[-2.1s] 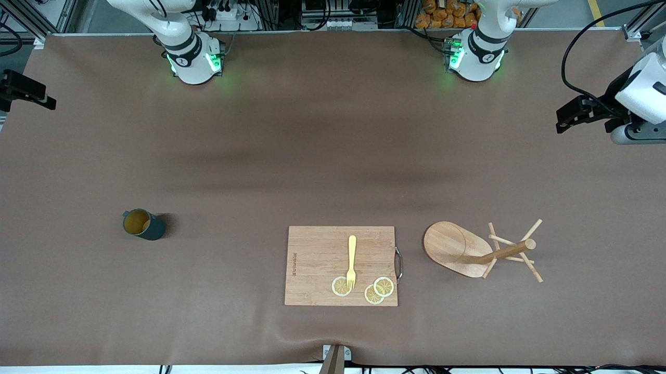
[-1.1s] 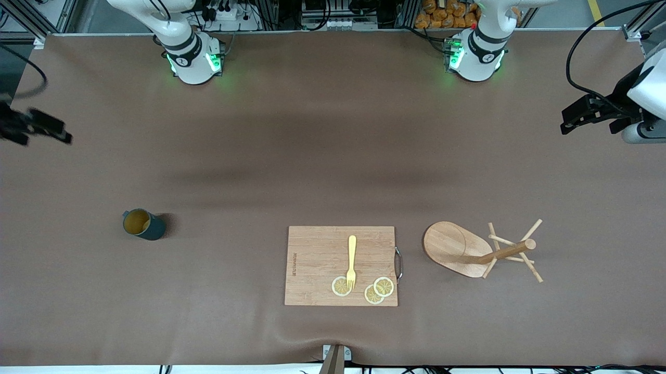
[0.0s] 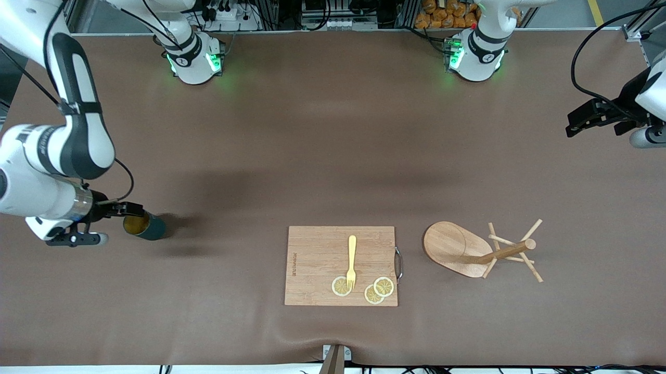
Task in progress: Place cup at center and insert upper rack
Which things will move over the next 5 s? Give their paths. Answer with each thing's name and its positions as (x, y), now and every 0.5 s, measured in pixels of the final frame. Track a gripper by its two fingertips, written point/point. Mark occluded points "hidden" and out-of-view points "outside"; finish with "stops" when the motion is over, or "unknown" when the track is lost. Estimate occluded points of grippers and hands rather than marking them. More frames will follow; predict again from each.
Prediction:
dark teal cup: (144, 224) (144, 224) (144, 224) (166, 224) (189, 224) hidden hidden hidden (324, 157) stops
robot's left gripper: (569, 134)/(613, 132) (568, 135)/(612, 133) (568, 135)/(612, 133) (568, 135)/(612, 133) (568, 135)/(612, 133) (571, 135)/(615, 133) (572, 135)/(616, 133) (578, 136)/(622, 133) (576, 138)/(620, 135) (572, 138)/(616, 136) (533, 129)/(577, 126)
robot's right gripper: (109, 214)/(140, 214) (131, 226)/(159, 224) (142, 224)/(160, 223) (152, 224)/(153, 224) (174, 227)/(176, 227) (254, 198)/(256, 198) (302, 167)/(304, 167) (329, 154)/(331, 154) (332, 153)/(334, 153) (328, 155)/(341, 155) (308, 161)/(339, 162)

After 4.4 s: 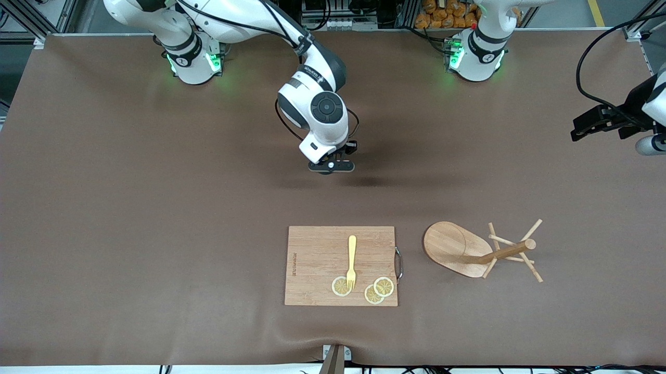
robot's left gripper: (574, 138)/(618, 135) (542, 131)/(585, 129) (474, 124)/(515, 114) (382, 128)/(418, 113) (321, 127)/(349, 110) (297, 129)/(322, 115) (290, 144)/(313, 131) (292, 149)/(312, 135) (298, 156)/(316, 142) (301, 160)/(316, 145) (306, 163)/(317, 150)
robot's right gripper: (329, 154)/(340, 155) (317, 161)/(344, 162) (226, 160)/(263, 158) (87, 170)/(129, 166) (9, 159)/(53, 157) (9, 158)/(52, 155) (3, 152)/(47, 150) (9, 147)/(53, 145) (9, 145)/(52, 142) (2, 141)/(47, 138) (0, 141)/(45, 138)

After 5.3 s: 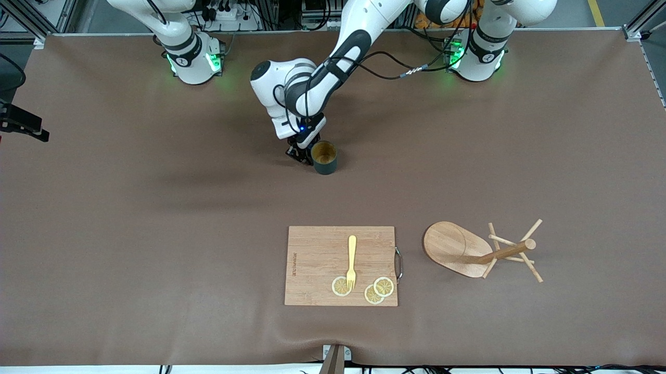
dark teal cup: (324, 157) (323, 161) (322, 167) (326, 172) (358, 182) (403, 199) (444, 216) (468, 225) (466, 229) (469, 232) (474, 232)
robot's left gripper: (308, 162)/(316, 151) (310, 161)/(313, 157) (303, 168)/(306, 164) (301, 175)/(304, 169) (323, 181)/(325, 174) (372, 197)/(372, 188) (427, 212)/(427, 203) (446, 219)/(446, 210) (459, 224)/(459, 215) (460, 226)/(460, 217) (467, 226)/(467, 217)
robot's right gripper: (0, 141)/(46, 138) (0, 141)/(46, 138) (2, 141)/(47, 138) (3, 141)/(49, 138) (4, 141)/(49, 138) (12, 142)/(56, 137) (18, 137)/(60, 132) (20, 135)/(62, 130) stops

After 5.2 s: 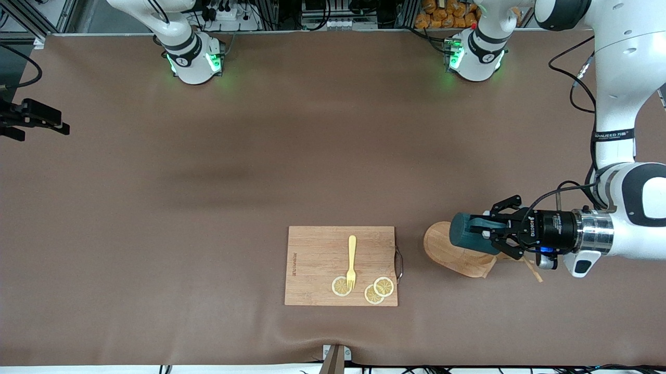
dark teal cup: (477, 233) (477, 234) (481, 237) (482, 238) (484, 240) (487, 241) stops
robot's left gripper: (470, 228)/(470, 219) (470, 229)/(470, 220) (475, 232)/(475, 224) (475, 234)/(474, 226) (480, 236)/(480, 227) (479, 237)/(478, 229) (485, 239)/(484, 230) (487, 241)/(486, 232) (487, 241)/(487, 232) stops

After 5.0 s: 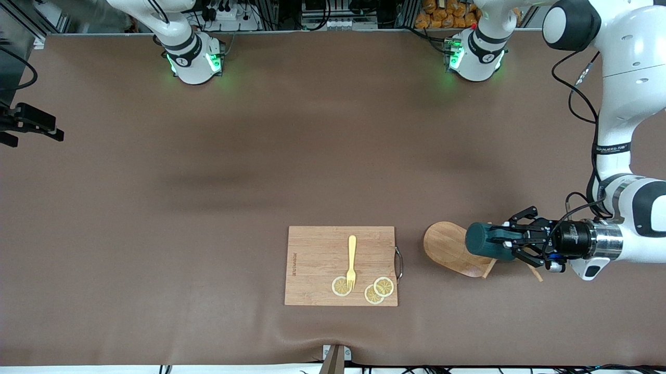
robot's left gripper: (492, 239)/(491, 230) (494, 239)/(493, 230) (497, 243)/(495, 226) (504, 253)/(500, 215) (516, 250)/(511, 211) (538, 234)/(529, 195) (549, 202)/(548, 174) (545, 177)/(561, 156) (544, 156)/(580, 144) (549, 141)/(589, 133) (543, 127)/(583, 120)
robot's right gripper: (18, 142)/(61, 137) (18, 142)/(61, 137) (18, 142)/(61, 137) (18, 142)/(61, 137) (19, 143)/(62, 137) (18, 143)/(62, 136) (14, 142)/(59, 135) (4, 139)/(51, 134) (6, 132)/(53, 127) (20, 124)/(64, 119) (21, 120)/(64, 115)

